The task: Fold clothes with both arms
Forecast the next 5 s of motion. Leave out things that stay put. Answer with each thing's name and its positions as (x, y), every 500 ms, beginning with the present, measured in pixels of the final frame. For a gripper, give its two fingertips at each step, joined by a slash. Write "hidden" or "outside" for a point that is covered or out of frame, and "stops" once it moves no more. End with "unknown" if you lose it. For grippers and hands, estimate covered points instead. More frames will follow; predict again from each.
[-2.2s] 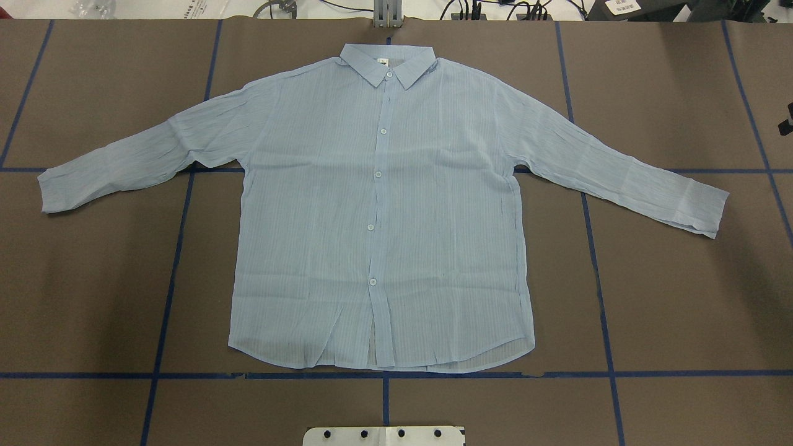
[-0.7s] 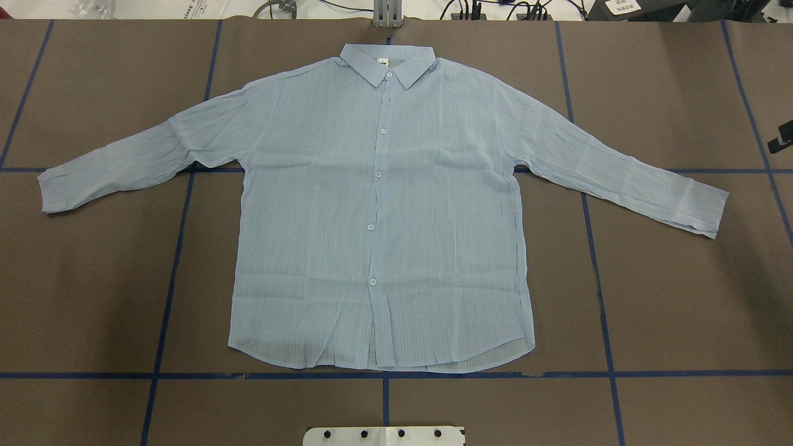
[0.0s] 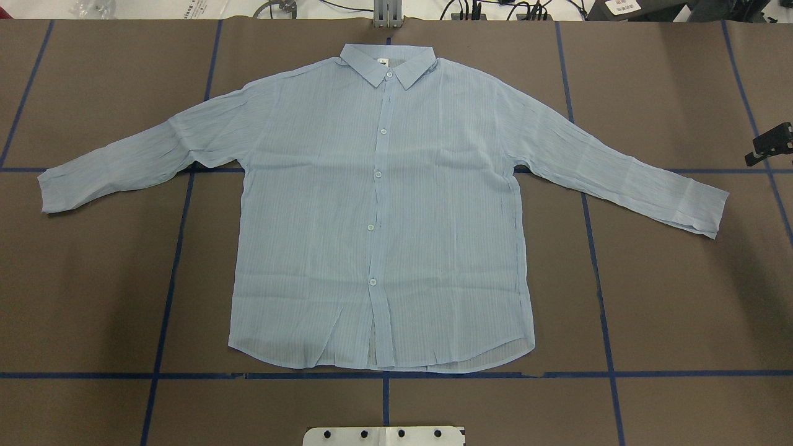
robot's right gripper: (749, 162)/(792, 166) (744, 166)/(788, 171) (729, 168)/(771, 172) (717, 170)/(755, 177) (713, 178)/(750, 186) (709, 186)/(744, 193) (713, 191)/(740, 196) (720, 193)/(721, 193) (703, 182)/(703, 182) (629, 149)/(629, 149) (523, 118)/(523, 118)

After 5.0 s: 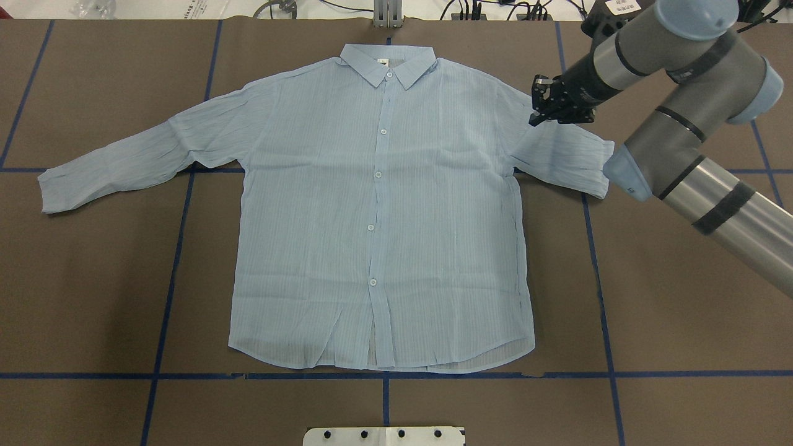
robot's left gripper: outside outside outside outside outside outside outside/(5, 126) outside/(32, 127) (22, 153)/(55, 154) (23, 175)/(50, 177) (29, 180)/(54, 181)
robot's right gripper: (530, 121)/(530, 121) (452, 86)/(452, 86) (355, 80)/(355, 80) (310, 85)/(310, 85) (296, 84)/(296, 84) (285, 78)/(301, 89) (284, 68)/(325, 98) (373, 83)/(410, 113) (458, 101)/(496, 127) (467, 103)/(505, 128) (469, 102)/(506, 128)

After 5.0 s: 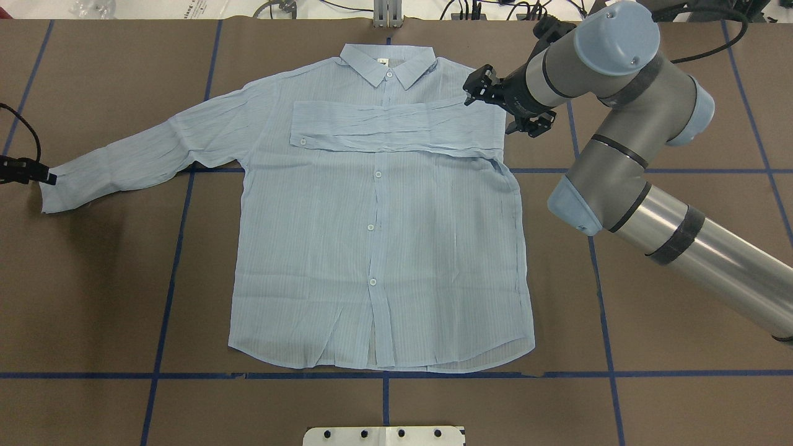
light blue button-up shirt: (354, 208) (354, 208) (354, 208) (357, 208) (361, 209) (367, 211) (375, 213) (380, 215) stops
robot's left gripper: (29, 180)/(54, 181) (33, 180)/(55, 181) (39, 182)/(49, 183) (52, 174)/(53, 174) (107, 131)/(107, 131) (235, 108)/(235, 108) (336, 92)/(336, 92) (402, 91)/(402, 91) (424, 103)/(424, 103) (442, 105)/(443, 105) (429, 115)/(463, 91)
robot's right gripper: (469, 102)/(506, 128) (468, 101)/(506, 127) (469, 100)/(507, 127) (472, 100)/(510, 127) (510, 111)/(550, 133) (562, 122)/(604, 139) (584, 125)/(627, 141) (595, 128)/(638, 144) (601, 132)/(643, 148) (604, 135)/(646, 151) (587, 146)/(629, 162)

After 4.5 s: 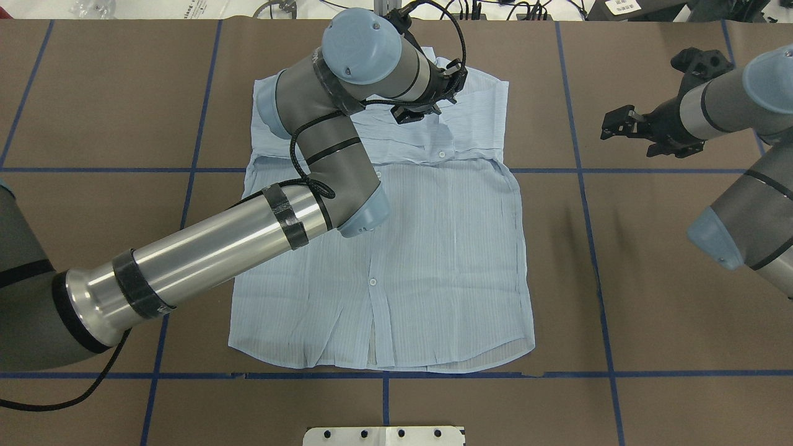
robot's left gripper: (442, 106)/(446, 103) (426, 116)/(462, 90) (366, 156)/(398, 134) (290, 181)/(320, 163) (274, 183)/(304, 166) (271, 181)/(300, 164) (270, 182)/(300, 164) (270, 182)/(300, 165) (271, 184)/(300, 167) (256, 250)/(295, 233) (242, 321)/(283, 303)
robot's right gripper: (604, 135)/(646, 151) (583, 149)/(625, 166) (540, 207)/(580, 229) (521, 284)/(559, 311) (519, 324)/(558, 351) (516, 332)/(549, 355) (513, 334)/(540, 353) (526, 341)/(527, 342) (528, 341)/(528, 341) (531, 341)/(531, 341) (535, 343)/(535, 343)

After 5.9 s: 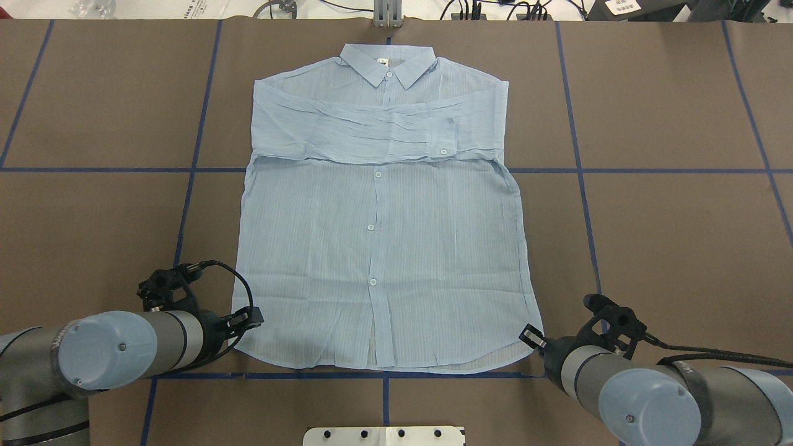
light blue button-up shirt: (384, 218) (384, 218) (384, 218) (384, 218) (384, 218) (384, 218) (386, 229) (388, 242) (389, 246) (388, 226) (386, 191)
robot's left gripper: (222, 336)/(257, 320) (220, 338)/(254, 322) (223, 339)/(253, 326) (226, 342)/(252, 330) (229, 342)/(249, 333) (239, 338)/(239, 338) (243, 353)/(244, 353) (245, 385)/(245, 385) (242, 366)/(243, 366) (243, 284)/(243, 284) (230, 230)/(230, 230)
robot's right gripper: (536, 342)/(537, 342) (536, 342)/(537, 342) (535, 342)/(535, 342) (535, 342)/(535, 342) (535, 342)/(535, 342) (535, 342)/(535, 342) (554, 345)/(554, 345) (558, 363)/(558, 364) (555, 342)/(555, 342) (544, 281)/(544, 281) (555, 216)/(555, 217)

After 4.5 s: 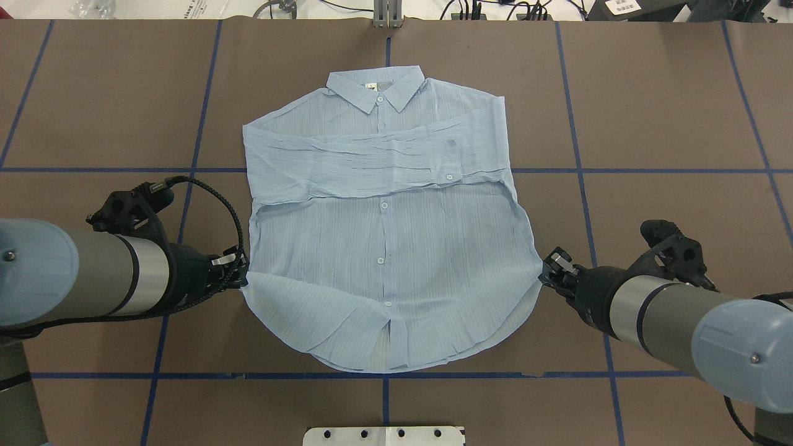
light blue button-up shirt: (388, 224) (386, 187) (384, 176) (383, 169) (382, 162) stops
robot's left gripper: (243, 279)/(243, 279) (229, 226)/(229, 226) (235, 170)/(235, 170) (236, 130)/(236, 130) (242, 113)/(242, 113) (243, 109)/(243, 109) (245, 109)/(245, 109) (244, 113)/(244, 113) (237, 114)/(254, 106) (233, 107)/(255, 97) (230, 109)/(252, 98)
robot's right gripper: (544, 275)/(544, 275) (556, 210)/(556, 211) (537, 156)/(537, 156) (520, 115)/(520, 115) (512, 99)/(512, 99) (509, 92)/(509, 92) (506, 88)/(506, 88) (507, 91)/(508, 92) (496, 77)/(507, 97) (501, 117)/(516, 144) (513, 166)/(531, 192)

